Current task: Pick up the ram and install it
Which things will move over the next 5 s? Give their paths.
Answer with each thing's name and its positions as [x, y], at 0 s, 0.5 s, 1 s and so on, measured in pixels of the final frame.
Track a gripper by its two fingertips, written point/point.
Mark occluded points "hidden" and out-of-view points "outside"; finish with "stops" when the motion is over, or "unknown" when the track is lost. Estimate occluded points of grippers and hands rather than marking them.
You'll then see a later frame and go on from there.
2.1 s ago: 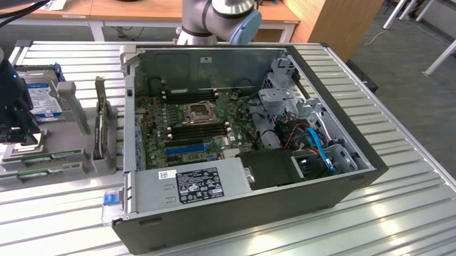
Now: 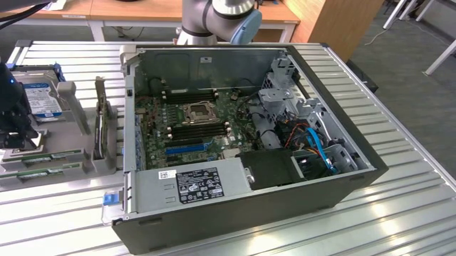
black robot gripper: [21, 151]/[24, 145] [20, 153]/[24, 146] [20, 154]/[24, 147] [20, 155]/[23, 149] [19, 156]/[23, 150] [20, 158]/[24, 151] [21, 159]/[24, 153] [21, 160]/[25, 153] [20, 163]/[24, 156] [19, 166]/[23, 159] [19, 166]/[23, 160]

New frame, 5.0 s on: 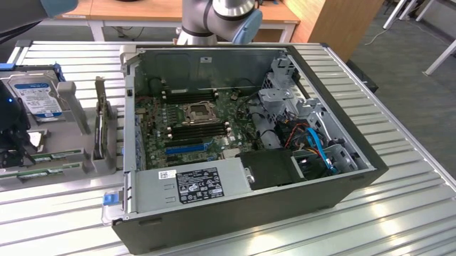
black robot gripper: [19, 166]/[23, 160] [20, 167]/[24, 161] [22, 169]/[26, 162] [23, 170]/[27, 163] [25, 171]/[28, 165] [26, 173]/[30, 166] [27, 173]/[31, 167] [28, 174]/[32, 168] stops

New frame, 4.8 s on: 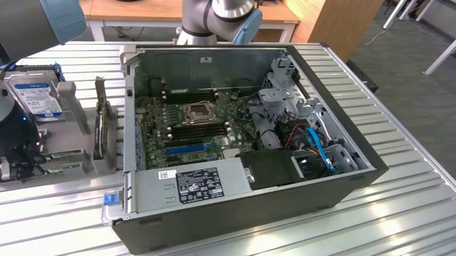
black robot gripper: [30, 175]/[33, 169] [32, 174]/[36, 168] [34, 174]/[38, 168] [36, 174]/[39, 167] [37, 174]/[40, 167] stops

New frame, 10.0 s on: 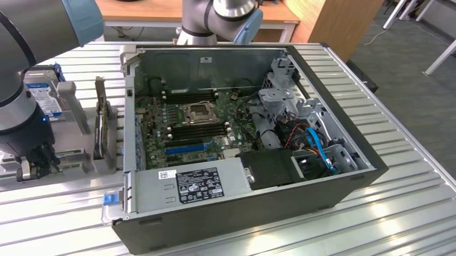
green RAM stick: [41, 171] [41, 171] [41, 171] [41, 171] [41, 171] [41, 171] [40, 171] [39, 170] [38, 169] [37, 167] [35, 164]
black robot gripper: [43, 171]/[43, 169] [43, 171]/[43, 169] [43, 171]/[43, 169] [43, 171]/[43, 169] [43, 171]/[43, 169] [43, 171]/[43, 169] [42, 170]/[43, 168] [42, 169]/[42, 167] [41, 167]/[41, 165] [39, 164]/[40, 162] [37, 162]/[38, 160]

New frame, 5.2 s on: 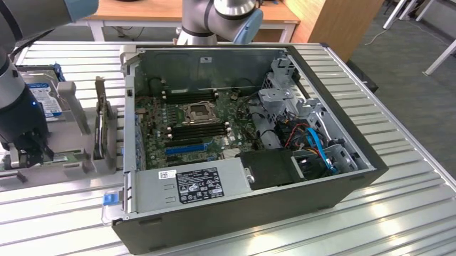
green RAM stick: [34, 163] [33, 160] [30, 156] [28, 153] [25, 149] [23, 145] [21, 142] [19, 139] [17, 136] [16, 133] [14, 130]
black robot gripper: [36, 161]/[37, 159] [34, 158]/[35, 155] [32, 154]/[32, 152] [29, 150]/[30, 148] [27, 146]/[27, 144] [25, 142]/[25, 140] [22, 139]/[23, 137] [21, 136]/[21, 134] [19, 133]/[20, 131] [16, 129]/[17, 127] [14, 126]/[15, 124]

